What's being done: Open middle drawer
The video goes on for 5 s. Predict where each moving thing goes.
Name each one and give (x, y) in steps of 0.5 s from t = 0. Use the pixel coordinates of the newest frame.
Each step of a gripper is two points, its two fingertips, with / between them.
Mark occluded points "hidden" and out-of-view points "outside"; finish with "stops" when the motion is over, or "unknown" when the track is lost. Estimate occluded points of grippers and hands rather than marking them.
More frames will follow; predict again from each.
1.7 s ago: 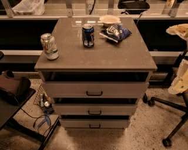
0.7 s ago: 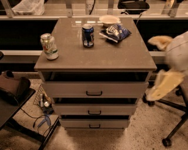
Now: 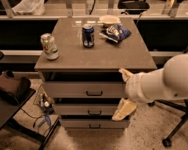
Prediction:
robot gripper: (119, 70)/(113, 119) (113, 80)/(108, 126) (110, 83)/(105, 128) (110, 85)/(106, 129) (112, 89)/(110, 131) (114, 93)/(115, 133) (114, 96)/(115, 134) (110, 99)/(111, 137) (100, 105)/(100, 142) (93, 107)/(94, 141) (90, 108)/(91, 141)

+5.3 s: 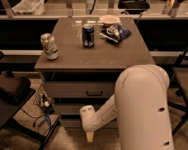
grey drawer with black handle: (95, 107) (95, 107) (95, 108) (95, 109) (95, 111) (95, 112) (94, 113) (94, 114) (94, 115) stops
robot gripper: (89, 109)/(90, 141) (92, 108)/(93, 139) (94, 110)/(94, 132) (94, 114)/(95, 122) (95, 119)/(95, 123) (95, 120)/(95, 123) (95, 123)/(95, 127) (95, 125)/(95, 129) (95, 127)/(95, 130) (95, 129)/(95, 132) (95, 131)/(95, 134)

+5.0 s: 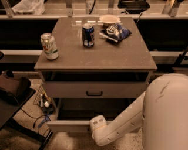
robot gripper: (95, 131)/(95, 134) (95, 131)/(95, 135) (96, 131)/(97, 134) (100, 128)/(101, 132) (108, 122)/(108, 125) (108, 115)/(109, 117) (107, 110)/(108, 113) (106, 112)/(107, 114) (106, 114)/(107, 116) (104, 115)/(105, 117) (103, 117)/(104, 120)

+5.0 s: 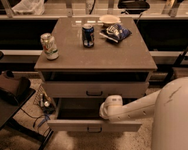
grey drawer with black handle: (95, 116) (95, 116) (95, 118) (95, 121) (94, 127) (94, 131) (94, 132) (94, 134) stops
robot gripper: (103, 117)/(104, 120) (102, 121)/(103, 123) (103, 124)/(104, 126) (106, 129)/(107, 131) (109, 139)/(110, 141) (112, 144)/(113, 146) (113, 146)/(115, 148) outside outside outside outside

